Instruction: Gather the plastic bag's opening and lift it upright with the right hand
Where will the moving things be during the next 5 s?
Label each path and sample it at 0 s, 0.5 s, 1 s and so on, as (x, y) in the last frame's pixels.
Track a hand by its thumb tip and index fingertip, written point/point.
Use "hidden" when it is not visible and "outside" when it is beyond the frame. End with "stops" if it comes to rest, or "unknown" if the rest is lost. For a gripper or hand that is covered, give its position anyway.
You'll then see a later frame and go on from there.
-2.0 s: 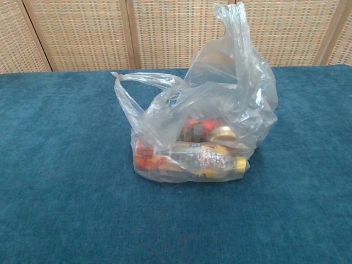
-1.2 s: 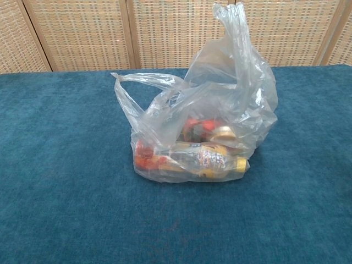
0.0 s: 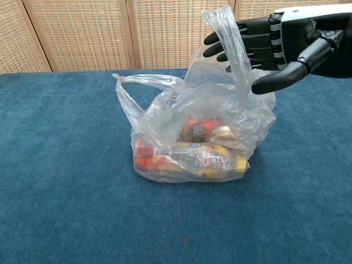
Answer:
left robot hand: outside outside outside outside outside outside (31, 84)/(61, 24) (81, 111)/(111, 59) (124, 102)/(146, 70) (147, 100)/(157, 87) (157, 66)/(157, 61)
right robot hand: (254, 89)/(205, 42) (213, 46)/(180, 37) (233, 8)/(169, 15) (241, 0)/(165, 7) (246, 0)/(171, 7) (255, 0)/(183, 1) (267, 0)/(199, 0) (272, 0)/(208, 0) (272, 0)/(217, 0) stops

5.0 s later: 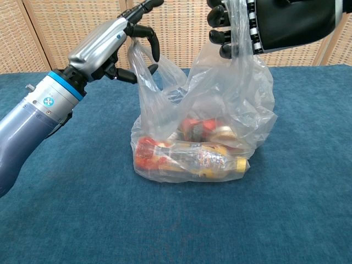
translucent plastic bag with groceries: (205, 110) (202, 106) (202, 104) (203, 100) (204, 96) stops
left robot hand: (157, 66)/(157, 61) (151, 28)/(152, 20) (166, 7)/(162, 0) (171, 1)/(165, 0) outside outside outside outside outside outside outside
right robot hand: (269, 0)/(215, 0) (272, 0)/(217, 0) (272, 0)/(217, 0) (270, 0)/(215, 0) (257, 0)/(195, 0) (245, 0)/(181, 0) (231, 0)/(171, 0) (225, 0)/(165, 0) (223, 0)/(165, 0) stops

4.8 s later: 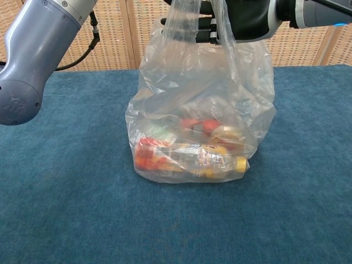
translucent plastic bag with groceries: (201, 95) (202, 96) (202, 97) (202, 97) (203, 96) (202, 93) (204, 95) (205, 97) (205, 97) (202, 88) (191, 80)
right robot hand: (220, 0)/(163, 0) (223, 0)/(166, 0) (227, 0)/(171, 0) (231, 0)/(179, 0) (236, 0)/(185, 0) (234, 0)/(189, 0) (227, 0)/(207, 0) (224, 0)/(213, 0) (223, 0)/(215, 0) outside outside

